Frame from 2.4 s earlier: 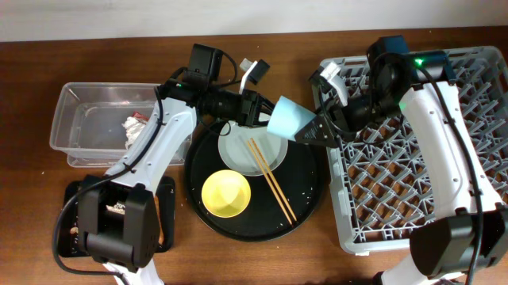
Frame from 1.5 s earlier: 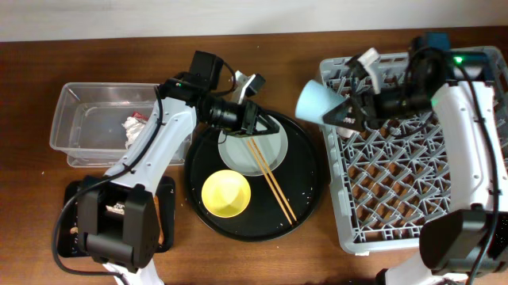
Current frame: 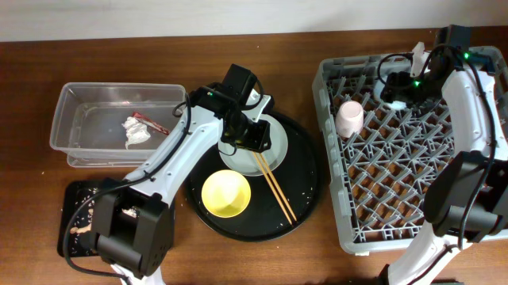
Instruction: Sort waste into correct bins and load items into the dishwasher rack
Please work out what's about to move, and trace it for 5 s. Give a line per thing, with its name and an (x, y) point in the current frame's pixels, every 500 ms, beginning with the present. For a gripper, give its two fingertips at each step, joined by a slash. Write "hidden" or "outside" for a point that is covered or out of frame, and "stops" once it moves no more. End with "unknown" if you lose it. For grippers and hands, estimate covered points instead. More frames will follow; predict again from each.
wooden chopstick: (274, 179) (274, 179) (274, 179) (274, 179) (274, 179) (274, 179) (278, 175) (287, 164) (297, 154) (317, 150) (338, 146)
robot's left gripper: (260, 144)/(271, 146) (259, 145)/(270, 147) (195, 105)/(230, 111) (157, 130)/(203, 134) (125, 139)/(172, 132) stops
robot's right gripper: (381, 96)/(408, 102) (382, 94)/(411, 101) (358, 105)/(378, 110) (273, 158)/(294, 149) (272, 190)/(291, 180) (274, 183)/(289, 175) (277, 185)/(288, 179) (284, 187)/(285, 186) (298, 165)/(299, 165) (352, 158)/(352, 158) (342, 167)/(358, 166)

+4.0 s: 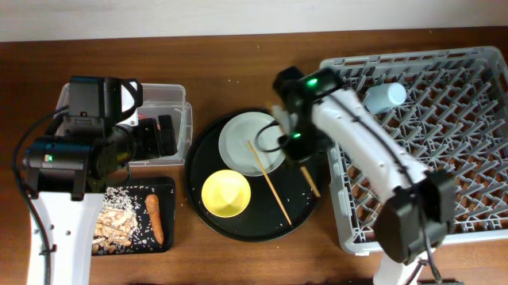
wooden chopstick: (297, 154) (317, 150) (338, 146) stops
wooden chopstick: (269, 183) (269, 183) (269, 183) (269, 183) (269, 183) (269, 183) (269, 183) (271, 182) (282, 166) (338, 154) hidden
robot's right gripper: (298, 165)/(299, 165) (352, 158)/(352, 158) (342, 167)/(358, 166) (277, 167)/(308, 156) (261, 185)/(274, 176) (264, 192)/(278, 182) (264, 190)/(277, 180) (274, 194)/(276, 193) (290, 177)/(291, 177) (348, 163)/(348, 163) (350, 162)/(353, 162)

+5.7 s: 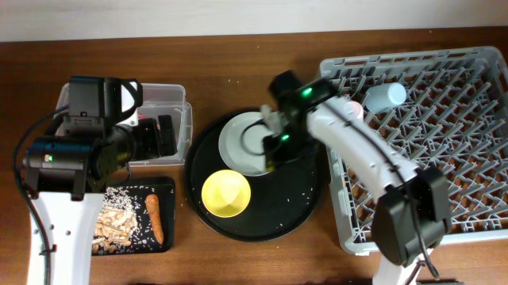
yellow bowl: (226, 193) (226, 193) (226, 193) (243, 188) (289, 173) (335, 157) (360, 158) (379, 162) (390, 164) stops
robot's right gripper: (269, 168)/(280, 165) (234, 194)/(245, 188) (210, 202)/(220, 196) (207, 208)/(212, 204) (223, 199)/(223, 199) (332, 160)/(332, 160) (360, 147)/(360, 147) (398, 146)/(399, 148) (433, 127)/(443, 141) (313, 129)/(331, 127) (284, 136)/(299, 134)

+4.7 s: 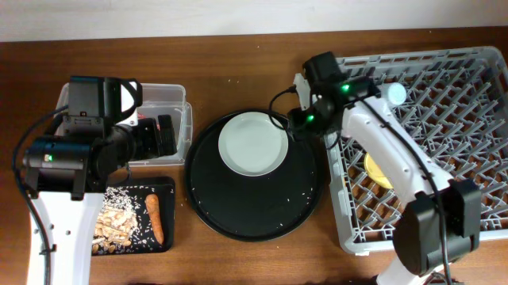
pale grey plate: (253, 143) (253, 143) (254, 144) (254, 144) hidden hidden hidden (442, 128) (441, 124) stops
robot's right gripper: (291, 131)/(308, 128) (274, 138)/(287, 136) (267, 143)/(280, 140) (276, 141)/(289, 138) (306, 118)/(306, 118) (492, 100)/(493, 100) (493, 107)/(493, 107) (441, 116)/(479, 98) (358, 109)/(393, 96) (354, 109)/(388, 96) (391, 111)/(448, 87)

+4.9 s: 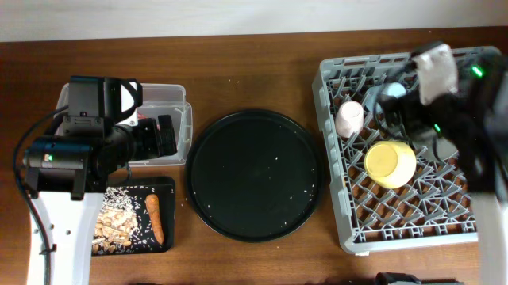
robot's left gripper: (125, 139)/(172, 132) (125, 139)/(172, 132) (125, 140)/(172, 132) (125, 139)/(172, 132) (125, 140)/(172, 132) (117, 144)/(166, 137) (123, 197)/(167, 193) (134, 182)/(174, 178) stops
robot's right gripper: (376, 99)/(423, 79) (405, 157)/(476, 134) (357, 177)/(408, 159) (358, 172)/(400, 165) (357, 175)/(398, 170) stops

